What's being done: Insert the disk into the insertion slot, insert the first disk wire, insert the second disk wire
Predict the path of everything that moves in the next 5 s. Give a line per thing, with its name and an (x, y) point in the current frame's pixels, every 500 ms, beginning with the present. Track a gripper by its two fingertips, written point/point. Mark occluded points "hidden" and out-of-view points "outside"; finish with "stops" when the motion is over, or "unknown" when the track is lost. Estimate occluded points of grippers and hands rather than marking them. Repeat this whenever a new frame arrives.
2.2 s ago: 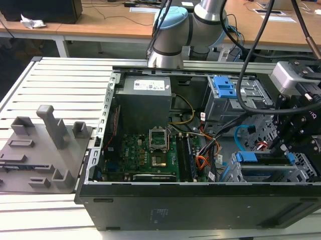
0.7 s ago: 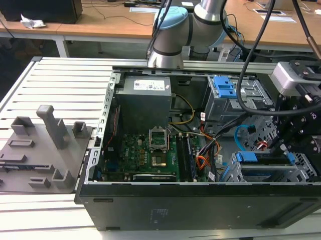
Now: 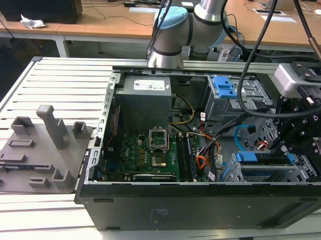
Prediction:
gripper: (276, 148)/(277, 151) (276, 147)/(278, 150) (276, 147)/(277, 150) (275, 147)/(277, 150) (275, 148)/(276, 151) (275, 149)/(276, 152) (275, 149)/(276, 152) (276, 146)/(279, 152) (280, 141)/(283, 147) (286, 134)/(289, 140) (286, 133)/(290, 139)

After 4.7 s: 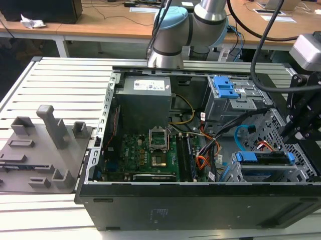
gripper: (286, 133)/(290, 139) (286, 133)/(290, 139) (286, 133)/(290, 139) (288, 135)/(288, 137) (288, 136)/(288, 136) (288, 136)/(288, 136) (288, 136)/(288, 136) (288, 136)/(288, 136) (287, 137)/(287, 138) (284, 140)/(284, 140) (277, 141)/(277, 142)

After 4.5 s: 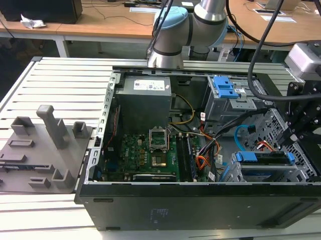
gripper: (284, 140)/(284, 140) (277, 141)/(277, 142) (274, 142)/(274, 142) (272, 142)/(272, 142) (271, 142)/(271, 142) (270, 142)/(270, 142) (269, 143)/(270, 143) (268, 144)/(268, 145) stops

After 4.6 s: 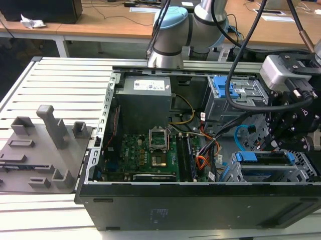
gripper: (267, 146)/(267, 146) (267, 146)/(267, 146) (266, 143)/(269, 149) (264, 140)/(268, 149) (258, 129)/(262, 137) (263, 127)/(267, 135) (265, 123)/(270, 131) (257, 121)/(262, 129) (253, 122)/(258, 130) (250, 124)/(255, 132) (251, 126)/(254, 130)

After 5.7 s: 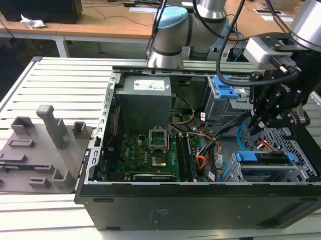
blue SATA data cable: (244, 134) (246, 136) (248, 137) (249, 140) (249, 139) (250, 140) (251, 140) stops
gripper: (253, 127)/(254, 129) (259, 128)/(260, 130) (261, 134)/(263, 137) (263, 138)/(264, 141) (262, 139)/(263, 141) (265, 142)/(266, 145) (269, 146)/(270, 149) (270, 146)/(272, 149) (271, 147)/(272, 149) (272, 149)/(273, 152) (273, 150)/(273, 153)

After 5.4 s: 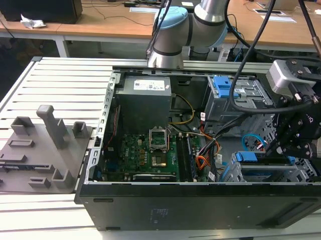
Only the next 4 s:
gripper: (273, 150)/(273, 153) (273, 147)/(274, 150) (273, 148)/(273, 151) (275, 145)/(276, 148) (275, 143)/(277, 147) (274, 143)/(277, 149) (273, 143)/(277, 150) (273, 142)/(278, 148) (274, 135)/(278, 141)

